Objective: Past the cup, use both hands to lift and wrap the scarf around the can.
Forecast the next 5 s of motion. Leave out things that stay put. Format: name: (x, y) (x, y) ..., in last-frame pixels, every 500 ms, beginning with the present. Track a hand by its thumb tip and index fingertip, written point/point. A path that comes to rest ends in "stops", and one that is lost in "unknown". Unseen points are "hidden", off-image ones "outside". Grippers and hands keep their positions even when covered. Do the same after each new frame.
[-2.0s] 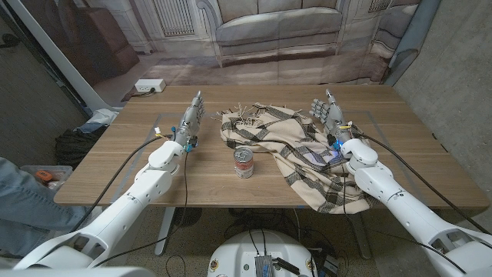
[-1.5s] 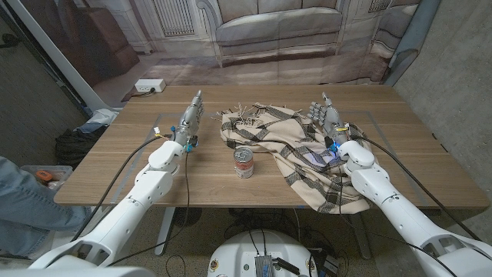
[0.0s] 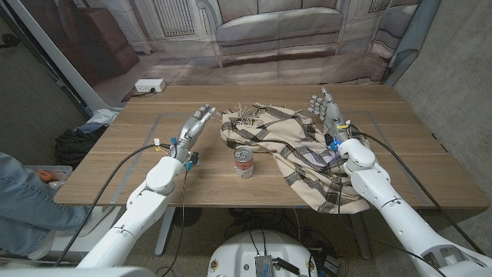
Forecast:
left robot hand: (214, 108)/(208, 105) (218, 119)/(210, 112) (219, 127)/(211, 117) (224, 138)/(213, 124) (234, 150)/(218, 132) (239, 159)/(223, 138) (241, 166)/(228, 141) (243, 173)/(233, 145) (250, 172)/(240, 146) (255, 169)/(245, 146) (250, 165)/(240, 143)

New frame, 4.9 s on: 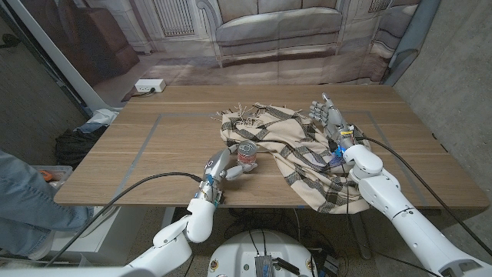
red-labelled tin can: (247, 156) (238, 152) (230, 149) (226, 148) (223, 146) (220, 148) (219, 149) (220, 150) (221, 151) stops
left robot hand: (252, 166)/(242, 144) (244, 161)/(233, 142) (235, 158)/(224, 139) (232, 157)/(221, 138) (229, 156)/(218, 137) (226, 158)/(215, 139) (225, 160)/(214, 140) (226, 161)/(216, 140) (227, 162)/(217, 141) stops
right robot hand: (323, 94)/(312, 102) (319, 90)/(310, 99) (305, 85)/(299, 92) (283, 83)/(284, 89) (259, 87)/(263, 85) (235, 96)/(242, 88) (224, 110)/(232, 96) (224, 120)/(229, 106) (226, 129)/(228, 116) (228, 138)/(227, 126) (234, 127)/(232, 118)

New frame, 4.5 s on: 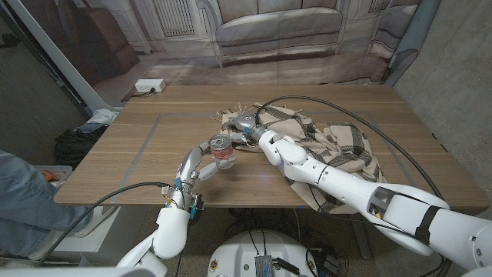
red-labelled tin can: (222, 152) (224, 151) (226, 151) (228, 151) (232, 147) (236, 141) (243, 128) (256, 109) (274, 97) hidden hidden
beige plaid scarf: (304, 152) (307, 152) (310, 152) (312, 152) (312, 146) (317, 142) (324, 142) (329, 143) (332, 144) (327, 145) (320, 146)
left robot hand: (228, 162)/(218, 142) (230, 162)/(220, 141) (231, 161)/(222, 141) (233, 161)/(224, 141) (236, 158)/(228, 138) (240, 151)/(232, 132) (246, 137)/(240, 119) (253, 117)/(250, 101) (270, 102)/(268, 89) (282, 98)/(279, 84) (291, 94)/(288, 81)
right robot hand: (228, 138)/(227, 126) (234, 127)/(232, 118) (239, 117)/(237, 109) (244, 107)/(242, 101) (263, 76)/(261, 69) (292, 54)/(291, 47) (326, 45)/(328, 38) (355, 50)/(359, 42) (369, 59)/(375, 51) (344, 66)/(349, 57) (310, 71)/(315, 62)

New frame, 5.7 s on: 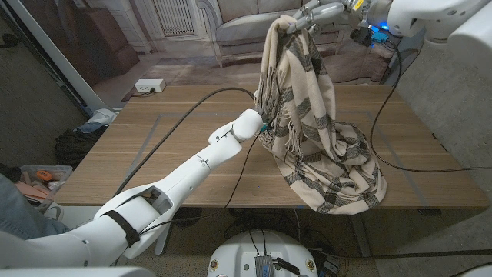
beige plaid scarf: (312, 130) (312, 127) (316, 128) (319, 133) (320, 139) (318, 140) (318, 137) (318, 133) (317, 128) (316, 123) (314, 124)
left robot hand: (311, 99)/(307, 85) (324, 109)/(323, 95) (331, 114)/(332, 99) (333, 113)/(334, 97) (328, 100)/(326, 85) (323, 87)/(319, 73) (320, 76)/(315, 63) (318, 65)/(312, 52) (316, 53)/(309, 41) (314, 42)/(307, 31) (317, 45)/(310, 34)
right robot hand: (288, 31)/(291, 20) (268, 17)/(273, 8) (272, 21)/(276, 14) (291, 34)/(292, 28) (317, 50)/(317, 45) (335, 66)/(334, 62) (345, 80)/(344, 82) (349, 90)/(347, 100) (346, 99)/(345, 112) (343, 108)/(342, 124) (327, 92)/(325, 112)

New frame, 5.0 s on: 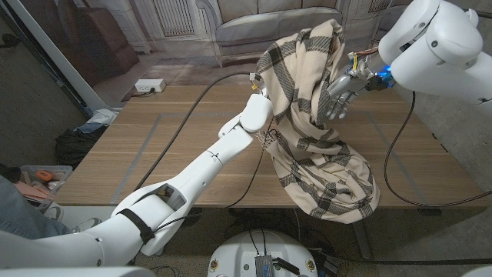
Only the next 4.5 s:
red-labelled tin can: hidden hidden hidden hidden hidden (339, 94) (332, 94) (330, 95) stops
beige plaid scarf: (314, 124) (314, 128) (316, 132) (317, 124) (318, 122) (319, 126) (317, 131) stops
left robot hand: (317, 45)/(310, 34) (322, 51)/(315, 39) (330, 62)/(325, 49) (335, 75)/(330, 62) (335, 85)/(332, 72) (333, 94)/(331, 79) (327, 97)/(325, 83) (325, 98)/(323, 84) stops
right robot hand: (327, 92)/(325, 112) (322, 77)/(321, 99) (312, 57)/(311, 82) (305, 28)/(305, 54) (301, 24)/(303, 47) (299, 38)/(304, 55) (303, 49)/(308, 64) (302, 53)/(308, 67) (300, 56)/(307, 69) (299, 57)/(306, 70)

